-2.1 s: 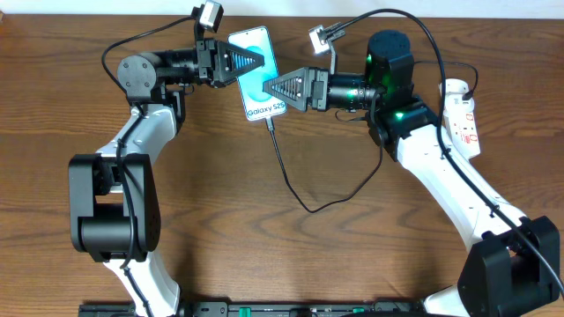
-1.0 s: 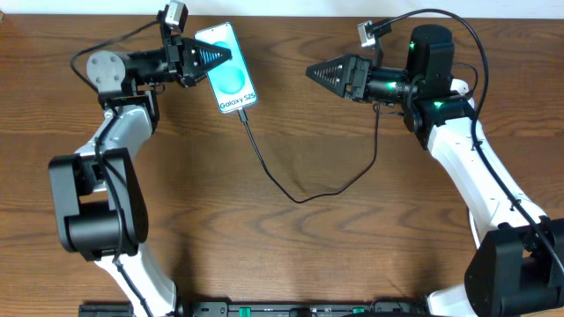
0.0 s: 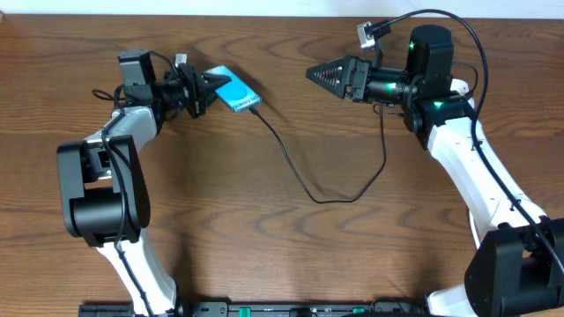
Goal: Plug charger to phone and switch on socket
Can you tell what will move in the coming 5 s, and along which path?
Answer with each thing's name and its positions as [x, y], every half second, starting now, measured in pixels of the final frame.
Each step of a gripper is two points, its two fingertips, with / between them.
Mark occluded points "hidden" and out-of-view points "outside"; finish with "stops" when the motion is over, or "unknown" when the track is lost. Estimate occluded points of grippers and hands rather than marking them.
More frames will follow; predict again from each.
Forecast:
blue-screen phone: [233, 88] [238, 114] [235, 136] [233, 143] [231, 150] [230, 153] [228, 157] stops
black charging cable: [384, 160] [396, 165] [399, 167] [399, 170] [399, 172] [399, 173] [402, 173] stops
robot's left gripper: [230, 82]/[230, 81] [237, 107]/[238, 106] [235, 129]/[235, 128] [231, 141]/[231, 140] [229, 145]/[230, 144] [227, 147]/[230, 144] [223, 153]/[236, 141] [217, 160]/[235, 144] [210, 167]/[230, 151] [203, 167]/[225, 151] [183, 143]/[213, 126]
robot's right gripper: [309, 73]/[323, 79] [309, 73]/[323, 79] [309, 76]/[323, 82] [308, 77]/[323, 83] [307, 78]/[321, 83] [306, 78]/[321, 84] [306, 78]/[321, 84] [306, 78]/[321, 84] [306, 78]/[321, 84] [306, 84]/[322, 90] [325, 107]/[354, 119]

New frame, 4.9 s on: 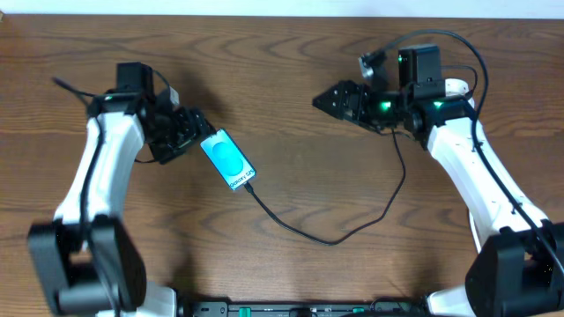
robot's left gripper: [187, 148]/[215, 131] [176, 139]/[210, 122] stops
robot's right gripper: [316, 102]/[341, 113] [410, 102]/[443, 124] [447, 101]/[477, 125] [446, 94]/[471, 119] [466, 88]/[485, 114] [471, 88]/[481, 113] [472, 81]/[486, 107] [470, 91]/[489, 115] [460, 101]/[477, 125] [456, 96]/[473, 117] [453, 94]/[471, 114]

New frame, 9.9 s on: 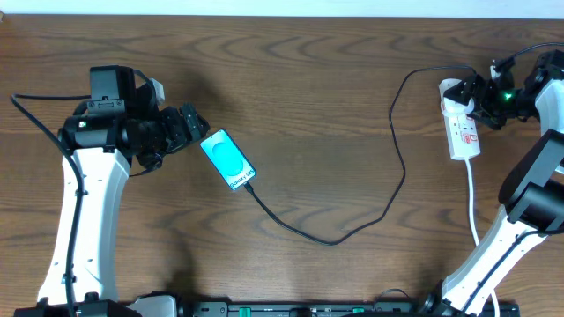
robot's left gripper: [173, 143]/[209, 125] [173, 143]/[209, 125] [173, 144]/[209, 126] [173, 143]/[209, 126] [173, 136]/[208, 118] [171, 124]/[207, 108] [171, 124]/[207, 108] [171, 124]/[207, 108] [162, 140]/[200, 123] [142, 159]/[189, 150] [132, 163]/[177, 162]
robot's right gripper: [445, 95]/[467, 113] [446, 93]/[468, 112] [458, 97]/[477, 118] [462, 98]/[482, 121] [495, 68]/[529, 86] [451, 71]/[504, 71] [447, 75]/[500, 74] stops

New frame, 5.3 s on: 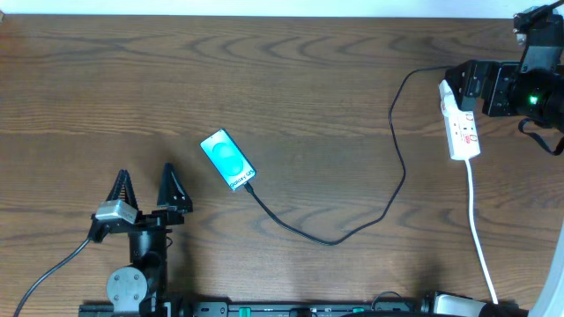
robot's left gripper: [126, 171]/[169, 167] [141, 190]/[180, 180] stops
robot's right gripper: [448, 75]/[501, 74] [448, 75]/[501, 74] [448, 75]/[501, 74] [448, 75]/[501, 74] [447, 58]/[502, 54] [411, 79]/[470, 57] [401, 162]/[459, 144] [390, 180]/[440, 166] [393, 186]/[441, 176] [412, 179]/[460, 181] [415, 178]/[462, 182]

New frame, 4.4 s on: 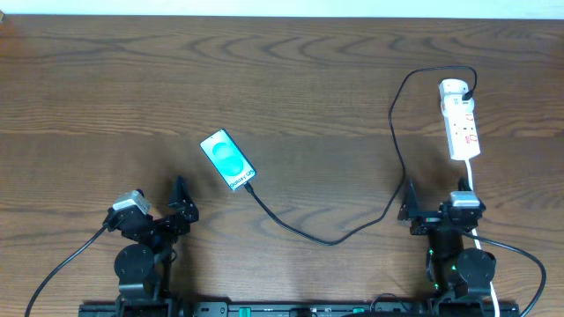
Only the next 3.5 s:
robot's left gripper: [141, 190]/[180, 180] [141, 190]/[180, 180] [141, 190]/[180, 180] [135, 189]/[179, 182] [155, 179]/[201, 187] [162, 181]/[207, 191] stops

